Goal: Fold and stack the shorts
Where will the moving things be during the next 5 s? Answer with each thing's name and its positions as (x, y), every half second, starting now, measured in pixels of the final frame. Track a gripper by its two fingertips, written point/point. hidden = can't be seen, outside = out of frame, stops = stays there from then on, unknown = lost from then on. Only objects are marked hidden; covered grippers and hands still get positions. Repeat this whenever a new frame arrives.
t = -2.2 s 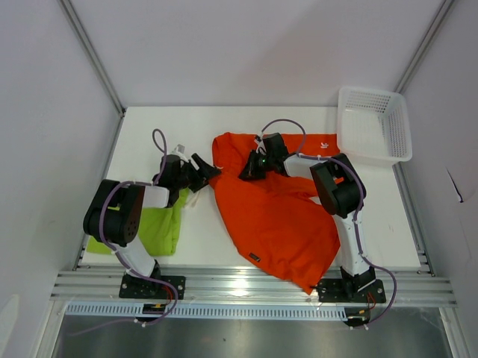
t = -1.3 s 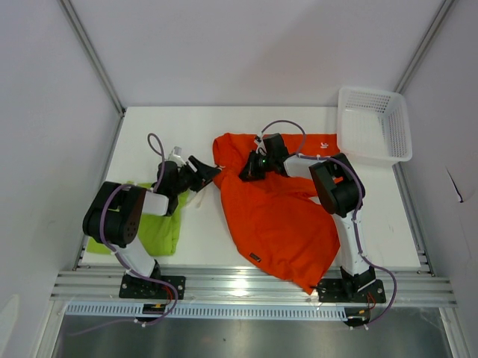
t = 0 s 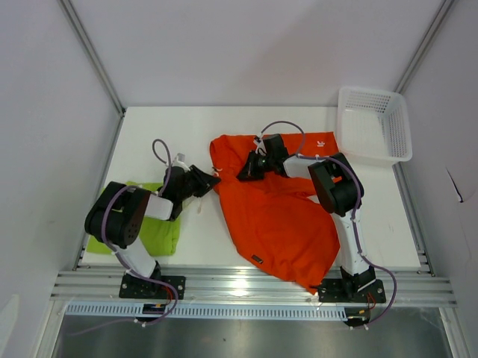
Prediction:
robot's left gripper: (218, 181)/(220, 179) (221, 165)/(226, 163) (221, 177)/(227, 175) (228, 182)/(230, 181) (230, 182)/(237, 179) (224, 205)/(233, 201) (229, 189)/(229, 189) (211, 220)/(225, 215) (202, 217)/(217, 213) (192, 209)/(205, 202) (202, 200)/(213, 193)

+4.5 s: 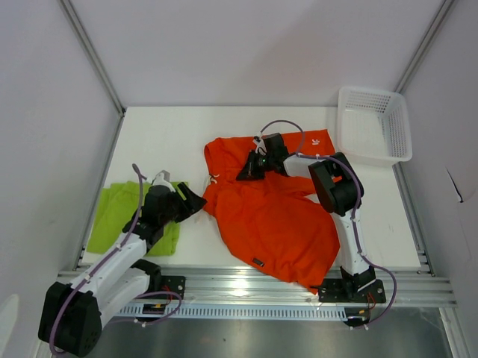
orange shorts: (275, 203) (275, 203) (275, 203) (274, 202) (273, 200) (272, 198) (272, 197) (270, 197) stops
robot's left gripper: (192, 208)/(205, 200) (202, 200)/(213, 194) (209, 206)/(217, 202) (210, 209)/(219, 205) (217, 210)/(224, 207) (224, 213)/(229, 212) (225, 226)/(227, 225) (211, 224)/(211, 224) (205, 225)/(205, 225) (202, 219)/(202, 219) (198, 219)/(198, 219)
robot's right gripper: (237, 179)/(237, 179) (237, 180)/(237, 180) (228, 173)/(236, 177) (215, 164)/(223, 167) (216, 168)/(216, 168) (216, 167)/(216, 167) (216, 168)/(216, 168) (224, 159)/(224, 159) (239, 147)/(252, 151) (291, 199)/(307, 204) (304, 237)/(314, 240)

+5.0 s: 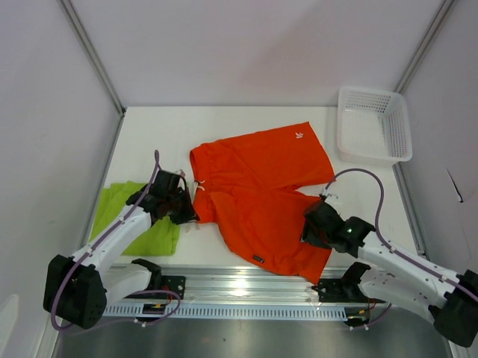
orange shorts: (267, 198) (266, 192) (265, 185) (263, 181) (263, 181) (262, 181) (262, 181) (263, 179) (267, 173) (270, 170) (266, 176)
robot's left gripper: (198, 219)/(198, 219) (194, 215)/(194, 215) (197, 219)/(197, 219) (200, 221)/(200, 221) (198, 223)/(202, 221) (194, 228)/(212, 222) (196, 237)/(210, 227) (202, 228)/(213, 217) (211, 215)/(212, 213) (209, 216)/(209, 216) (207, 231)/(207, 231)
robot's right gripper: (302, 237)/(314, 240) (306, 233)/(311, 235) (315, 202)/(316, 203) (322, 169)/(323, 170) (327, 190)/(340, 203) (331, 220)/(343, 239) (328, 225)/(334, 239) (333, 230)/(333, 230) (336, 230)/(336, 230) (347, 215)/(347, 215) (359, 196)/(359, 196)

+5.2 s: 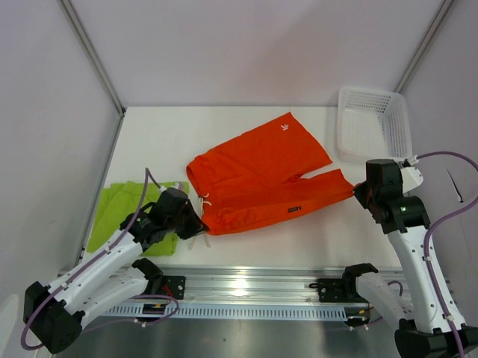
orange shorts: (266, 177) (269, 171) (274, 169) (285, 175) (292, 178) (277, 174) (273, 172) (270, 174) (268, 175) (263, 172) (261, 171)
robot's left gripper: (207, 229)/(207, 229) (195, 203)/(195, 203) (198, 209)/(198, 209) (220, 223)/(220, 223) (206, 204)/(206, 204) (192, 189)/(192, 189) (188, 178)/(188, 178) (187, 178)/(187, 178) (185, 174)/(185, 174) (183, 158)/(188, 152) (172, 146)/(186, 128)
robot's right gripper: (361, 190)/(361, 190) (352, 146)/(352, 146) (353, 140)/(353, 140) (381, 181)/(381, 181) (367, 149)/(367, 149) (336, 128)/(336, 128) (332, 126)/(332, 126) (335, 144)/(335, 144) (333, 144)/(333, 144) (319, 119)/(321, 121) (311, 114)/(319, 122)

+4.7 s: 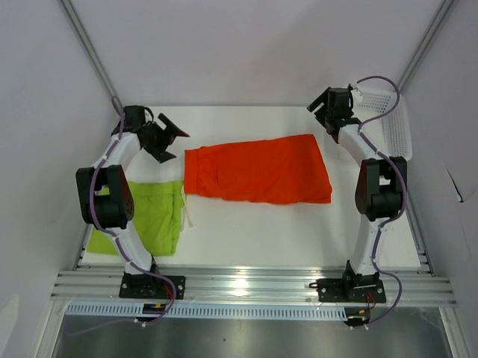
orange shorts: (261, 171) (261, 171) (261, 171) (261, 171) (272, 173) (288, 179) (293, 185) (297, 191) stops
robot's left gripper: (176, 156)/(188, 137) (178, 148)/(195, 133) (184, 162)/(200, 149) (179, 168)/(192, 155) (190, 169)/(203, 158) (208, 188)/(224, 180) (208, 192)/(224, 184) (222, 196)/(239, 191) (225, 195)/(241, 190) (227, 200)/(240, 197) (235, 197)/(236, 197)
robot's right gripper: (311, 107)/(325, 121) (303, 122)/(305, 124) (232, 151)/(232, 151) (207, 153)/(207, 153) (229, 166)/(229, 166) (246, 178)/(246, 178) (250, 190)/(250, 190) (250, 193)/(250, 193) (249, 193)/(249, 193) stops

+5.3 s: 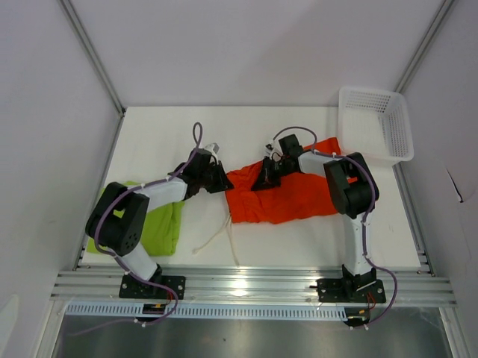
orange shorts: (295, 185) (287, 182) (273, 184) (249, 197) (242, 197) (240, 194) (238, 191) (243, 195) (245, 205) (248, 211) (253, 213)
robot's left gripper: (231, 187)/(232, 187) (225, 175)/(226, 175) (216, 157)/(217, 157) (200, 150)/(202, 150) (194, 149)/(195, 149) (192, 150)/(193, 151) (197, 146)/(199, 146) (215, 144)/(216, 144) (232, 157)/(233, 158) (240, 168)/(241, 168) (243, 172)/(244, 173)
robot's right gripper: (252, 190)/(252, 190) (247, 197)/(247, 197) (234, 208)/(234, 208) (197, 216)/(197, 216) (216, 214)/(216, 214) (231, 218)/(231, 218) (245, 212)/(245, 212) (239, 225)/(239, 225) (223, 229)/(223, 229) (222, 218)/(222, 218) (220, 213)/(220, 213)

